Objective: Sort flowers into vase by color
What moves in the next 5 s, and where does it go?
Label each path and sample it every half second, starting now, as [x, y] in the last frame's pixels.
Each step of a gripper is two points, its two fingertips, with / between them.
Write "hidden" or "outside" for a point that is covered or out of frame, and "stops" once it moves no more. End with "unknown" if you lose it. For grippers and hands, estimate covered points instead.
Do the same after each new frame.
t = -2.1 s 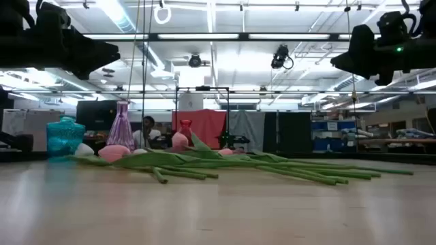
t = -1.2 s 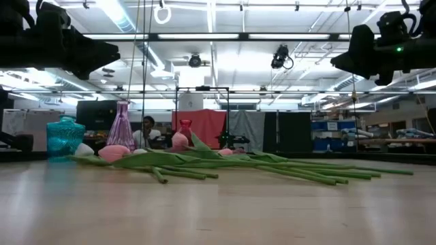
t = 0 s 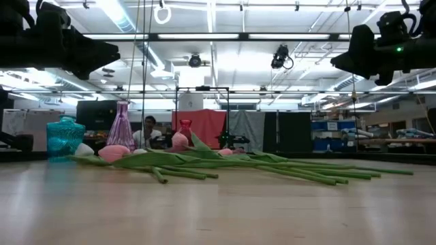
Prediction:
pink tulip with broad leaf: [201, 161] [201, 161] [201, 161] [201, 161] [201, 161] [201, 161] [201, 161] [201, 161] [202, 161] [207, 161] [211, 161]
robot's left gripper: [119, 56]/[117, 50] [119, 56]/[117, 50] [119, 56]/[117, 50] [119, 52]/[117, 45] [116, 38]/[113, 26] [115, 36]/[112, 23] [149, 46]/[150, 30] [193, 88]/[202, 68] [222, 146]/[237, 122] [223, 149]/[243, 133] [221, 140]/[242, 126]
robot's right gripper: [330, 62]/[335, 66] [330, 62]/[335, 66] [330, 62]/[335, 66] [330, 62]/[335, 66] [330, 60]/[335, 65] [327, 36]/[329, 42] [322, 47]/[324, 53] [327, 46]/[330, 50] [328, 38]/[331, 42] [329, 33]/[333, 36] [329, 29]/[332, 32]

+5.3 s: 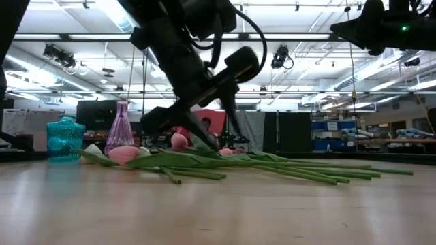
pink tulip with green stem: [223, 157] [223, 157] [225, 159] [227, 158] [222, 85] [207, 30] [173, 13] [144, 13] [134, 20] [129, 30] [130, 40]
robot's left gripper: [217, 153]/[239, 140] [218, 155]/[239, 143] [220, 169]/[241, 158] [227, 170]/[228, 169] [239, 85]/[240, 85] [209, 40]/[210, 40] [168, 24]/[169, 24] [144, 22]/[144, 22] [135, 20]/[135, 20] [131, 38]/[131, 38] [130, 52]/[131, 51]

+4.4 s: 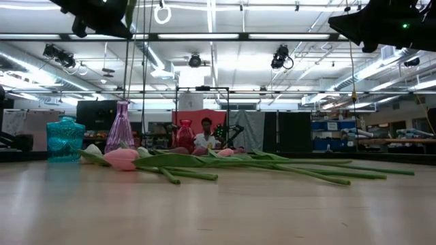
pink tulip with green stem: [129, 29] [129, 37] [130, 52] [120, 73] stops
robot's left gripper: [131, 37]/[131, 37] [131, 44]/[131, 44] [127, 59]/[133, 57] [111, 69]/[120, 65] [104, 67]/[111, 61] [123, 41]/[125, 25] [142, 61]/[148, 43] [172, 126]/[191, 108] [211, 113]/[227, 103] [192, 78]/[204, 76] [200, 89]/[211, 86]
robot's right gripper: [327, 22]/[329, 26] [327, 22]/[329, 25] [327, 21]/[329, 25] [327, 22]/[329, 25] [327, 22]/[329, 25] [327, 23]/[328, 26] [326, 23]/[328, 26] [327, 22]/[328, 26] [324, 20]/[325, 23] [281, 71]/[281, 73] [272, 134]/[272, 136]

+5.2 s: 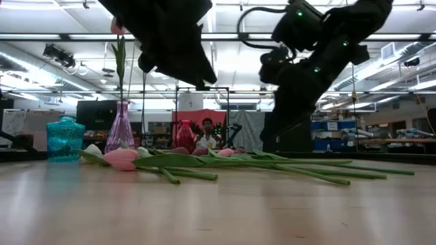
pink tulip with broad leaf: [208, 161] [208, 161] [208, 162] [214, 163] [215, 163] [215, 163] [215, 163] [215, 163] [219, 161] stops
robot's left gripper: [205, 85]/[216, 80] [207, 83]/[219, 77] [207, 83]/[219, 77] [207, 85]/[219, 78] [208, 89]/[221, 80] [242, 89]/[256, 75] [240, 101]/[253, 88] [236, 106]/[250, 93] [233, 110]/[247, 97] [240, 103]/[255, 89] [258, 118]/[273, 105]
robot's right gripper: [260, 141]/[261, 143] [257, 161]/[259, 160] [253, 169]/[255, 167] [259, 157]/[259, 157] [269, 133]/[269, 133] [260, 51]/[260, 51] [277, 121]/[277, 121] [270, 162]/[271, 161] [270, 166]/[270, 166] [270, 93]/[270, 93] [282, 96]/[282, 97]

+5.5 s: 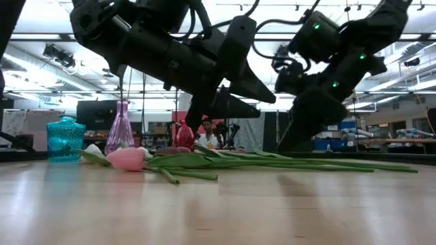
pink tulip with green stem: [281, 159] [278, 159] [269, 120] [285, 55] [293, 29] [291, 30] [274, 29] [222, 21] [158, 17] [116, 24] [109, 21]
robot's left gripper: [260, 113]/[275, 99] [256, 109]/[270, 95] [257, 107]/[271, 93] [278, 55]/[291, 38] [285, 35]/[299, 21] [287, 32]/[292, 27] [288, 33]/[289, 32] [224, 28]/[224, 27] [159, 13]/[160, 13] [121, 30]/[122, 30] [110, 32]/[110, 32]
robot's right gripper: [278, 154]/[277, 153] [268, 169]/[268, 167] [262, 102]/[263, 103] [267, 7]/[266, 8] outside/[268, 1] [266, 4]/[266, 6] [268, 8]/[266, 14] [280, 12]/[278, 19] [277, 35]/[276, 39] stops

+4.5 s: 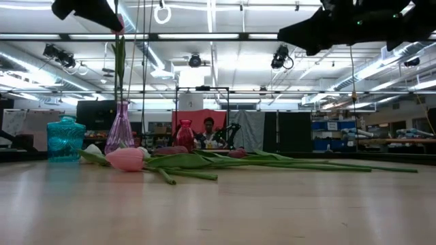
pink tulip with green stem: [121, 75] [121, 75] [121, 75] [121, 75] [121, 75] [121, 75] [119, 74] [123, 74] [134, 75] [137, 76] [132, 75]
pink tulip with green stem: [116, 24] [109, 21] [102, 17] [95, 18] [88, 24] [95, 32] [108, 54] [119, 62] [130, 66] [134, 71] [131, 73]
robot's left gripper: [121, 30]/[122, 30] [110, 32]/[110, 32] [112, 20]/[113, 20] [102, 32]/[103, 32] [98, 38]/[98, 38] [103, 46]/[104, 46] [112, 70]/[113, 70] [120, 76]/[120, 76] [132, 84]/[132, 83] [139, 88]/[139, 88] [128, 94]/[128, 94]
robot's right gripper: [278, 33]/[277, 37] [278, 36]/[277, 41] [279, 35]/[277, 40] [279, 31]/[277, 36] [279, 25]/[277, 30] [280, 19]/[277, 25] stops

